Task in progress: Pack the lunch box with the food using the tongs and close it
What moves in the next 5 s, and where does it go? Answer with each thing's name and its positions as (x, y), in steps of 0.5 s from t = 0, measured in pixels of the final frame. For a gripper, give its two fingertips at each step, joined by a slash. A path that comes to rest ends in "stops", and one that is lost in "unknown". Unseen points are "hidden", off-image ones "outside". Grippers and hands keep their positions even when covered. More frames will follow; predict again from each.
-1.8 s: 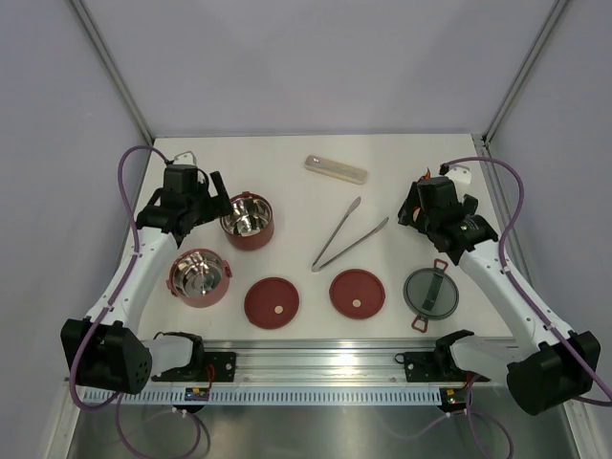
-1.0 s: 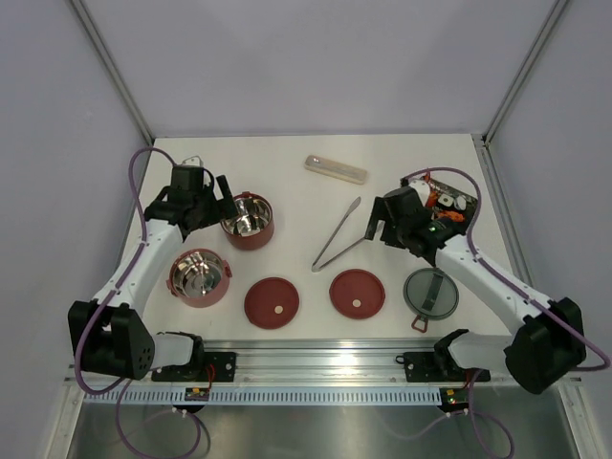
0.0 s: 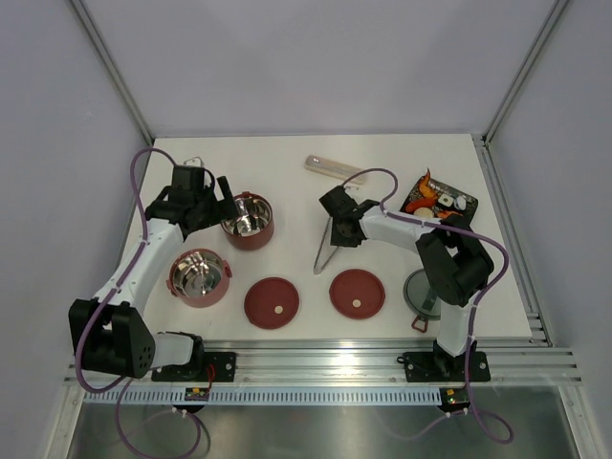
metal tongs: (336, 234) (323, 235) (323, 235) (322, 236) (322, 215) (332, 219) (338, 223) (338, 223) (338, 222) (338, 215) (377, 200)
robot's left gripper: (205, 223)/(237, 212) (203, 223)/(235, 213) (201, 224)/(233, 213) (201, 224)/(233, 213) (201, 224)/(233, 213) (201, 224)/(233, 213) (201, 224)/(233, 213) (203, 224)/(234, 213) (203, 224)/(234, 213) (203, 224)/(234, 213) (186, 216)/(212, 196)
robot's right gripper: (338, 243)/(345, 243) (338, 234)/(338, 234) (325, 228)/(344, 225) (336, 243)/(336, 243) (335, 219)/(335, 219) (348, 231)/(358, 226) (341, 226)/(367, 217) (335, 241)/(359, 229) (336, 236)/(352, 228) (341, 226)/(343, 225) (374, 209)/(377, 208)

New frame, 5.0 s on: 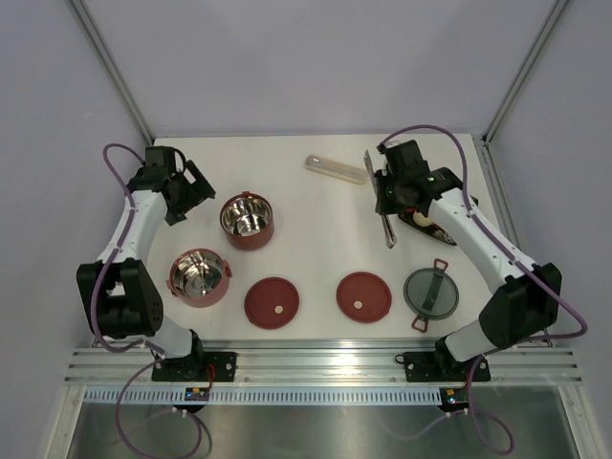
metal tongs: (381, 199) (416, 211) (417, 215) (419, 221) (419, 225) (421, 227) (425, 227) (422, 226) (419, 225) (425, 227) (431, 229)
dark red steel-lined pot: (247, 221) (247, 221) (285, 227) (307, 226) (323, 222) (334, 218) stops
pink steel-lined pot: (199, 277) (199, 277) (199, 288) (199, 288) (199, 288) (199, 288) (199, 288) (203, 285) (206, 282) (237, 261) (267, 240)
robot's left gripper: (187, 216)/(213, 196) (198, 231)/(220, 210) (241, 250)/(262, 230) (238, 239)/(261, 226) (254, 246)/(274, 242) (294, 231)/(315, 228) (241, 231)/(268, 229) (203, 273)/(237, 267) (227, 271)/(256, 262) (273, 233)/(300, 227) (290, 230)/(315, 224)
robot's right gripper: (379, 209)/(382, 209) (414, 221)/(418, 221) (416, 223)/(420, 224) (418, 228)/(421, 229) (417, 229)/(420, 229) (417, 234)/(420, 234) (424, 237)/(427, 238) (416, 234)/(419, 235) (416, 234)/(419, 234) (416, 242)/(422, 243) (426, 242)/(431, 244)

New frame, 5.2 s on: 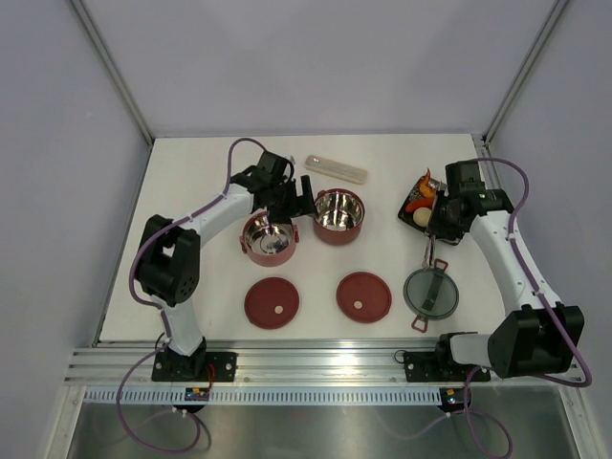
metal tongs: (434, 226) (438, 224) (445, 215) (449, 207) (452, 202) (454, 201) (456, 199) (454, 195) (452, 191) (444, 181) (440, 179)
robot's left gripper: (293, 221)/(318, 216) (273, 205)/(302, 203) (241, 198)/(272, 194) (237, 197)/(268, 193) (238, 199)/(269, 194) (239, 201)/(270, 196) (239, 201)/(270, 196) (240, 202)/(271, 197) (240, 202)/(271, 197) (241, 203)/(271, 197) (240, 208)/(270, 203)
robot's right gripper: (429, 234)/(434, 236) (433, 234)/(441, 237) (438, 222)/(446, 225) (436, 217)/(445, 221) (445, 214)/(454, 217) (453, 205)/(463, 209) (451, 212)/(462, 215) (444, 211)/(456, 215) (439, 194)/(452, 199) (436, 182)/(448, 187) (432, 182)/(444, 187)

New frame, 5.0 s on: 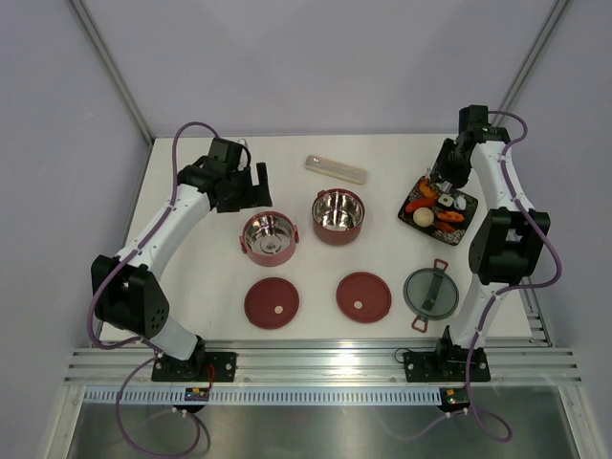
metal tongs: (440, 179) (439, 179) (439, 181) (439, 182) (438, 183) (440, 185) (443, 185) (445, 189) (443, 197) (428, 199) (419, 200)
orange fried shrimp: (427, 186) (427, 186) (427, 186) (426, 187) (426, 188) (426, 189) (430, 189) (420, 189) (414, 193) stops
robot's right gripper: (432, 182)/(444, 187) (431, 181)/(442, 185) (431, 181)/(441, 186) (432, 183)/(439, 186) (431, 185)/(438, 187) (433, 187)/(439, 189) (438, 189)/(444, 191) (442, 192)/(448, 195) (437, 202)/(443, 205) (413, 204)/(419, 205) (415, 206)/(421, 207)

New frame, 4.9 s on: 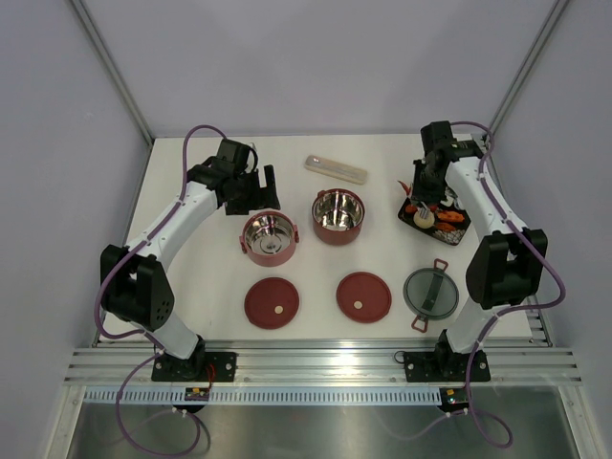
metal tongs: (419, 200) (426, 200) (446, 194) (450, 199) (453, 204) (453, 216) (453, 220) (454, 224) stops
robot's right gripper: (415, 205)/(421, 206) (421, 207)/(427, 208) (441, 200)/(450, 202) (448, 209)/(459, 213) (448, 209)/(460, 214) (444, 226)/(458, 234) (442, 228)/(456, 236) (443, 235)/(458, 243) (446, 236)/(460, 244) (443, 233)/(458, 241) (445, 239)/(453, 244)

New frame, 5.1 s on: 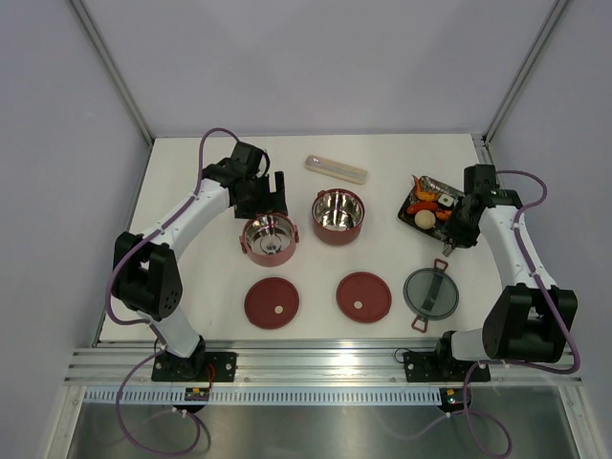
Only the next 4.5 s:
metal tongs: (451, 227) (454, 221) (454, 215) (451, 213) (451, 209) (451, 209) (451, 209) (451, 209) (449, 209) (431, 204)
dark red steel-lined pot: (338, 217) (338, 217) (338, 217) (340, 217) (350, 218) (354, 218) (354, 218) (355, 218) (360, 219) (361, 219)
pink steel-lined pot: (269, 238) (269, 238) (270, 237) (272, 235) (277, 231) stops
sushi roll piece: (446, 200) (446, 200) (445, 199) (445, 199) (445, 199) (445, 199) (445, 199) (445, 199) (442, 197) (426, 189)
robot's left gripper: (258, 217)/(287, 213) (259, 215)/(288, 211) (265, 214)/(291, 211) (287, 214)/(311, 214) (298, 222)/(322, 223) (300, 218)/(325, 219) (301, 201)/(319, 202) (305, 208)/(314, 209) (323, 214)/(332, 215) (317, 205)/(328, 207)
robot's right gripper: (445, 240)/(454, 244) (449, 235)/(457, 239) (451, 223)/(460, 228) (448, 220)/(457, 224) (448, 216)/(457, 220) (448, 215)/(457, 220) (448, 215)/(457, 219) (447, 215)/(456, 219) (446, 214)/(454, 218) (427, 208)/(436, 212)

